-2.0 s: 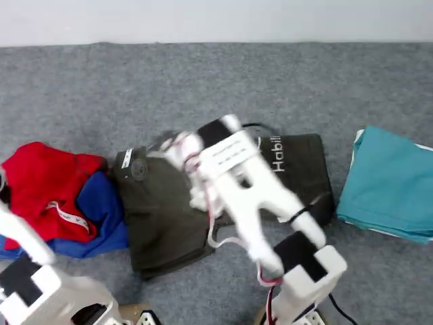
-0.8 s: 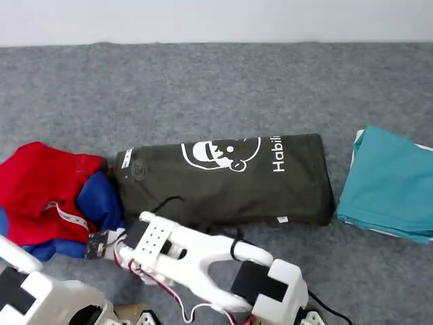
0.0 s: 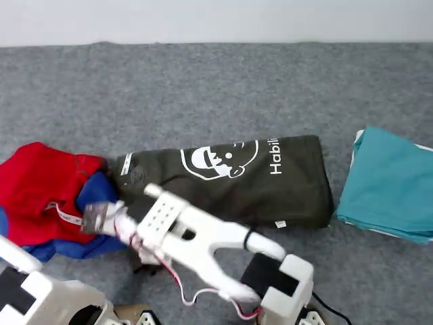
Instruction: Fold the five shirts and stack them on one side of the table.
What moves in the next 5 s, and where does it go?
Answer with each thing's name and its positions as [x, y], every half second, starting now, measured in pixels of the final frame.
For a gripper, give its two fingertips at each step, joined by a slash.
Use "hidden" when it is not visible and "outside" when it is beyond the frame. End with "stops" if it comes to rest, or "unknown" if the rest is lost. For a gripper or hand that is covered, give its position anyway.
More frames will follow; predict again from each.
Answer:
dark olive printed shirt: [215, 195] [220, 188] [222, 184] stops
right gripper: [149, 264]/[154, 258] [165, 221]/[169, 215] [173, 197]/[178, 190] [167, 197]/[174, 188] [155, 203]/[163, 193] [162, 195]/[170, 186] [171, 186]/[180, 178] [187, 172]/[197, 163] [203, 158]/[214, 149] [253, 153]/[269, 144] [296, 161]/[316, 153]

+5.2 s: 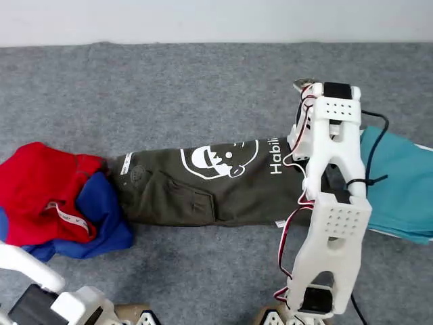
dark olive printed shirt: [222, 184] [222, 184] [222, 186] [210, 185] [194, 184] [176, 184] [174, 184] [173, 184] [173, 185] stops
right gripper: [300, 166]/[322, 159] [298, 177]/[320, 171] [299, 182]/[309, 177] [254, 177]/[260, 172] [197, 170]/[203, 165] [168, 175]/[174, 169] [172, 173]/[182, 165] [177, 171]/[189, 161] [148, 200]/[160, 188] [134, 201]/[145, 191] [138, 212]/[146, 203]

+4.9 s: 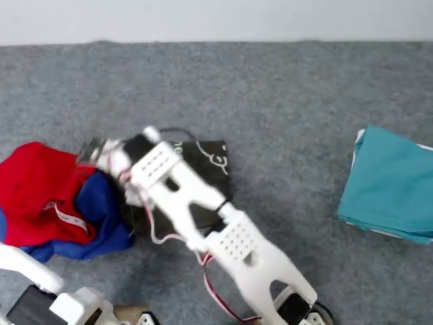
right gripper: [142, 208]/[150, 199] [137, 202]/[145, 195] [142, 178]/[149, 170] [131, 176]/[139, 167] [136, 171]/[144, 163] [161, 177]/[169, 169] [179, 189]/[192, 179] [192, 200]/[210, 189] [199, 207]/[219, 196] [203, 210]/[217, 201] [207, 212]/[216, 205]

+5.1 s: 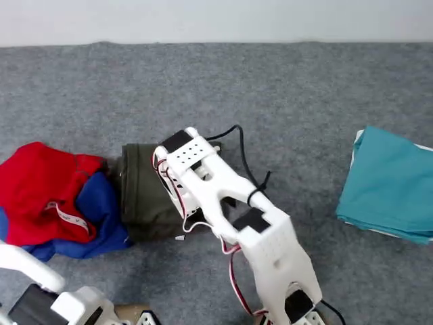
dark olive printed shirt: [173, 191] [196, 191] [220, 192] [234, 189] [235, 181] [235, 181] [235, 181] [236, 181] [238, 179] [264, 179] [305, 172]
right gripper: [208, 213]/[216, 206] [238, 207]/[245, 200] [269, 201]/[274, 194] [288, 190]/[294, 181] [290, 173]/[301, 159] [264, 168]/[287, 162] [236, 171]/[262, 175] [240, 176]/[257, 181] [252, 175]/[261, 177] [274, 169]/[281, 170] [314, 162]/[322, 161]

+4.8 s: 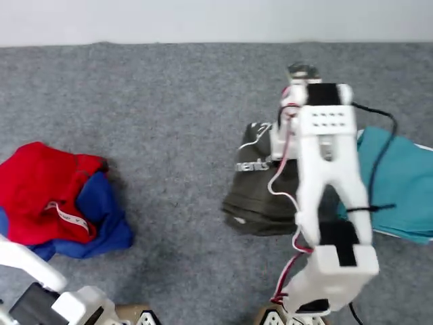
dark olive printed shirt: [282, 179] [340, 161] [372, 172] [378, 174] [381, 177] [383, 181] stops
right gripper: [288, 165]/[296, 165] [354, 156]/[361, 156] [393, 169]/[401, 167] [411, 171]/[420, 169] [415, 173]/[430, 168] outside [421, 181]/[432, 174] [422, 191]/[432, 185] [424, 201]/[432, 197] [413, 214]/[425, 210] [395, 228]/[413, 224]

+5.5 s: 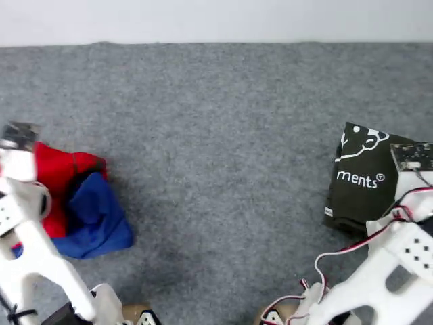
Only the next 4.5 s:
red shirt: [46, 188] [35, 167] [70, 145] [178, 151] [191, 195] stops
blue shirt: [68, 221] [63, 224] [59, 230] [58, 234] [58, 234] [54, 233] [42, 235] [29, 241] [23, 246] [23, 247]
left gripper: [35, 209]/[28, 206] outside [40, 57]/[32, 56] [146, 74]/[132, 70] [148, 171]/[123, 163] [120, 233]/[106, 225] [94, 237]/[83, 230] [79, 208]/[66, 200] [126, 181]/[108, 173] [169, 168]/[147, 161]
right gripper: [377, 242]/[401, 238] [367, 248]/[391, 245] [364, 250]/[388, 246] [362, 253]/[386, 249] stops

